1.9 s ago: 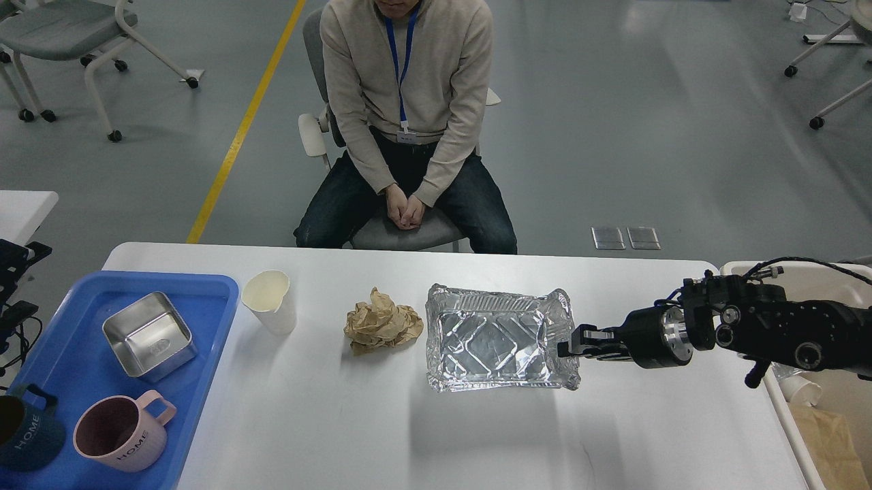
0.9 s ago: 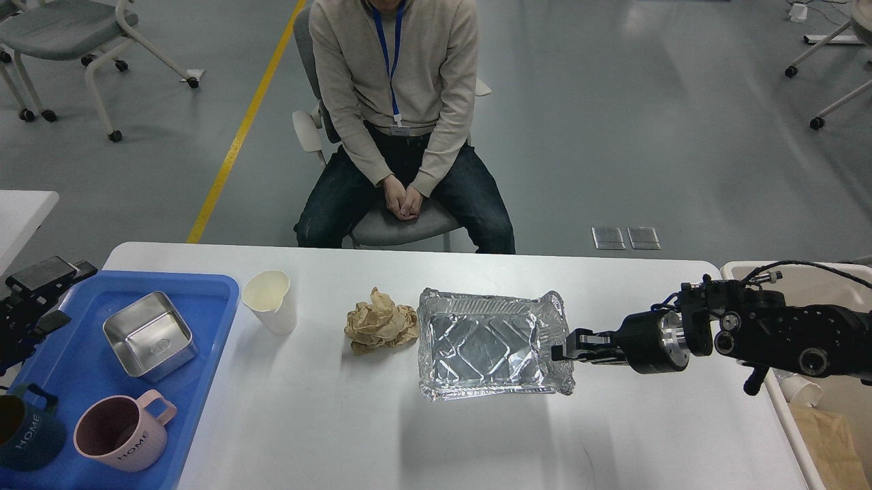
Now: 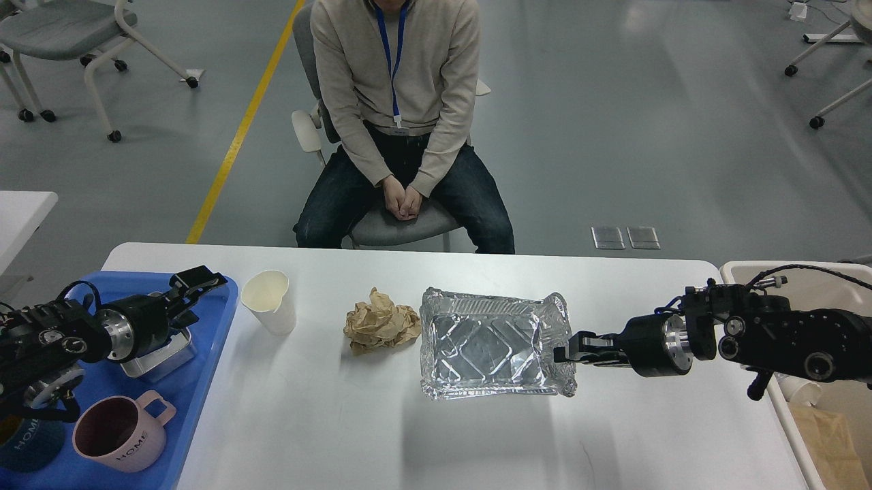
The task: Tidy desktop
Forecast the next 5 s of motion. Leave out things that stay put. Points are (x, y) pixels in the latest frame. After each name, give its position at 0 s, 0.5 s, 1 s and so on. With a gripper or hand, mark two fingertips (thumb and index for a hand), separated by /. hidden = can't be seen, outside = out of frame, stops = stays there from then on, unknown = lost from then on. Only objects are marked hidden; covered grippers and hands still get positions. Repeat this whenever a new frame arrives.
aluminum foil tray: (496, 344) (499, 344) (499, 346) (499, 356) (485, 370) (466, 377) (449, 366) stops
white paper cup: (271, 302) (271, 302) (284, 297) (294, 293) (281, 279) (290, 241) (355, 252) (428, 288) (424, 304) (432, 317) (467, 344)
robot's left gripper: (220, 279)/(196, 309) (242, 286)/(221, 315) (263, 291)/(255, 302) (270, 303)/(270, 303) (259, 291)/(259, 291) (256, 248)/(256, 248) (331, 253)/(330, 254) (410, 289)/(408, 291) (393, 305)/(391, 306) (406, 315)/(405, 315) (430, 311)/(406, 323)
robot's right gripper: (550, 354)/(550, 354) (551, 354)/(551, 354) (551, 354)/(551, 354) (550, 355)/(550, 355) (541, 369)/(541, 369) (522, 372)/(522, 372) (508, 360)/(508, 360) stops

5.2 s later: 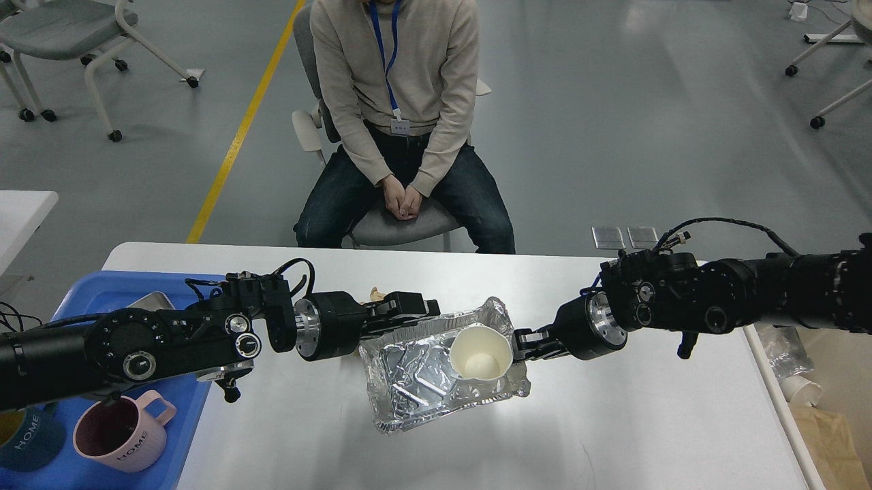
aluminum foil tray: (443, 366) (452, 362) (461, 359) (462, 358) (460, 359) (458, 361) (459, 358) (463, 356) (466, 353) stops
white paper cup: (480, 354) (491, 352) (500, 350) (499, 348) (497, 349) (495, 351) (494, 350) (497, 348) (501, 347) stops
robot's left gripper: (438, 304)/(411, 317) (434, 285)/(407, 300) (338, 257)/(311, 277) (147, 231)/(115, 259) (44, 226)/(13, 263) (171, 239)/(143, 270) (283, 275)/(252, 300) (327, 297)/(294, 321) (375, 311)/(340, 333) (365, 324)/(339, 340) (362, 330)/(358, 332)
robot's right gripper: (502, 359)/(502, 359) (504, 360)/(504, 360) (520, 357)/(520, 357) (519, 356)/(519, 356) (519, 355)/(519, 355) (517, 356)/(517, 356) (516, 355)/(516, 355) (521, 352)/(521, 352) stops

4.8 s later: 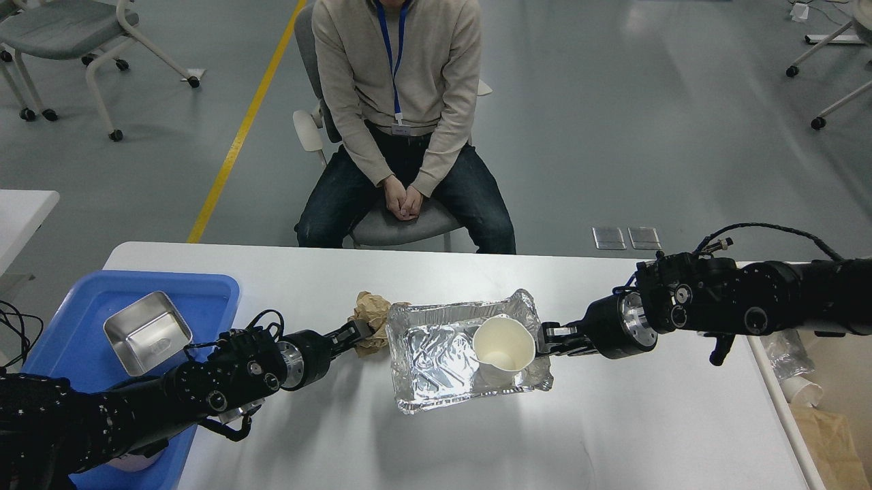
aluminum foil tray: (469, 351) (470, 352) (472, 351) (473, 353) (472, 353) (474, 351) (473, 352) (473, 353) (473, 361) (478, 362) (570, 331)
white paper cup: (504, 344) (507, 346) (508, 343) (508, 346) (508, 346) (510, 344) (508, 345) (508, 346) (501, 358) (498, 360) (586, 333)
crumpled brown paper: (384, 323) (389, 315) (379, 300) (339, 277) (351, 254) (401, 252) (413, 288) (423, 323) (439, 385) (441, 385) (527, 344)
robot's left gripper: (367, 328)/(355, 336) (368, 322)/(368, 322) (363, 310)/(363, 310) (316, 285)/(316, 285) (290, 258)/(290, 258) (369, 258)/(369, 259) (398, 296)/(397, 296) (398, 325)/(390, 330) (405, 320)/(376, 339) (344, 202)/(331, 242) (242, 177)/(253, 224)
robot's right gripper: (525, 352)/(525, 352) (528, 351)/(528, 351) (530, 351)/(530, 351) (530, 352)/(530, 352) (531, 351)/(531, 351) (532, 350)/(532, 350) (531, 350)/(531, 350) (530, 352)/(530, 352) (530, 353)/(530, 353) (536, 352)/(536, 352) (622, 337)/(622, 337)

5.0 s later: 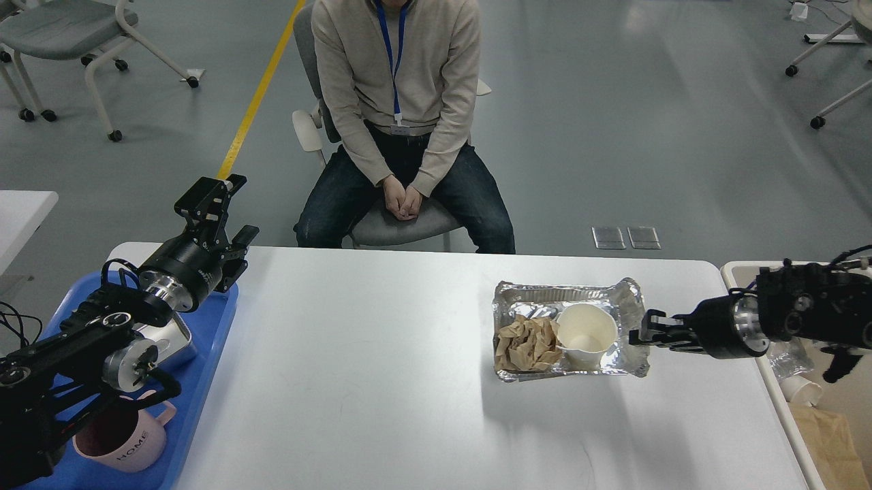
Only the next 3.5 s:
aluminum foil tray: (570, 331) (675, 307) (763, 303) (798, 356) (833, 409) (845, 436) (845, 441) (847, 448)
white paper cup: (586, 333) (686, 311) (763, 297) hidden hidden hidden hidden hidden
crumpled brown paper: (527, 344) (626, 311) (711, 298) (755, 356) (800, 414) (819, 439) (822, 448) hidden
hand on the left: (402, 206)/(401, 218) (403, 206)/(402, 218) (402, 206)/(400, 218) (401, 206)/(400, 218) (401, 206)/(399, 218) (403, 208)/(402, 220) (406, 214)/(405, 227) (446, 226)/(442, 237)
hand on the right: (406, 206)/(405, 218) (407, 206)/(406, 218) (406, 206)/(405, 218) (405, 206)/(404, 218) (405, 206)/(403, 218) (407, 208)/(406, 220) (409, 214)/(409, 226) (453, 219)/(452, 230)
robot's left gripper: (242, 177)/(253, 224) (245, 206)/(256, 253) (251, 229)/(262, 275) (257, 239)/(269, 284) (251, 229)/(270, 274) (214, 212)/(239, 256) (178, 213)/(209, 256) (136, 198)/(188, 232)
robot's right gripper: (622, 337)/(622, 337) (725, 322)/(725, 322) (824, 332)/(824, 332) outside outside (837, 259)/(849, 309) (869, 160)/(803, 191) (702, 172)/(646, 200)

